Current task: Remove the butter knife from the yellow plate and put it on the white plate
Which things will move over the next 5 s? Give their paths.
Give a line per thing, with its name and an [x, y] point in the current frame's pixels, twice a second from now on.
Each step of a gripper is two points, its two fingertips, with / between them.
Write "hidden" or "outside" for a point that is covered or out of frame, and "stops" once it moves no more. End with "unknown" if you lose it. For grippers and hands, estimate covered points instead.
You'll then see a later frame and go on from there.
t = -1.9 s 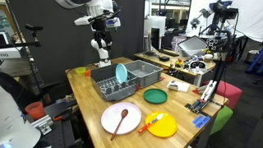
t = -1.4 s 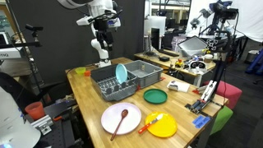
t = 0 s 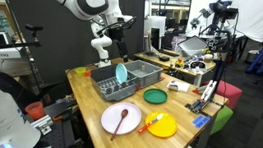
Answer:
gripper: [126, 62]/[122, 58] [134, 81]/[129, 75] [141, 86]/[135, 81] [141, 86]/[134, 80] [144, 99]/[134, 93] [150, 112]/[138, 105] [150, 111]/[137, 105] [151, 118]/[137, 113] [155, 122]/[141, 117] [157, 125]/[143, 119] [159, 126]/[145, 121]

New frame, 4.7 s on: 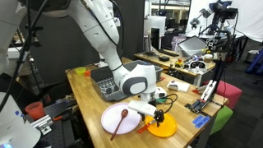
butter knife with red handle: [150, 123] [150, 123] [151, 124] [153, 125] [151, 125] [152, 126] [152, 126] [138, 122] [123, 115] [117, 113] [111, 114]
yellow plate: [161, 124] [161, 124] [161, 119] [159, 117] [157, 116] [156, 117] stops
gripper: [158, 125]/[144, 120] [158, 127]/[146, 122] [156, 127]/[148, 124] [155, 127]/[149, 124] [153, 127]/[150, 126] [152, 128]/[150, 127] [153, 128]/[151, 127] [141, 124]/[139, 123] [123, 118]/[122, 116] [117, 115]/[116, 114] [113, 117]/[112, 115]

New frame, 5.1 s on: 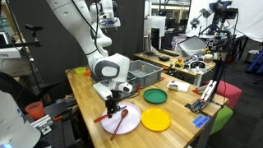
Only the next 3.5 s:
butter knife with red handle: [110, 114] [104, 114] [103, 115] [108, 116] [109, 118] stops
gripper: [110, 117]/[108, 116] [104, 117]/[102, 115] [103, 118]/[102, 116] [109, 118]/[107, 116] [109, 120]/[105, 116] [113, 117]/[104, 110] [121, 110]/[112, 104] [121, 110]/[111, 104]

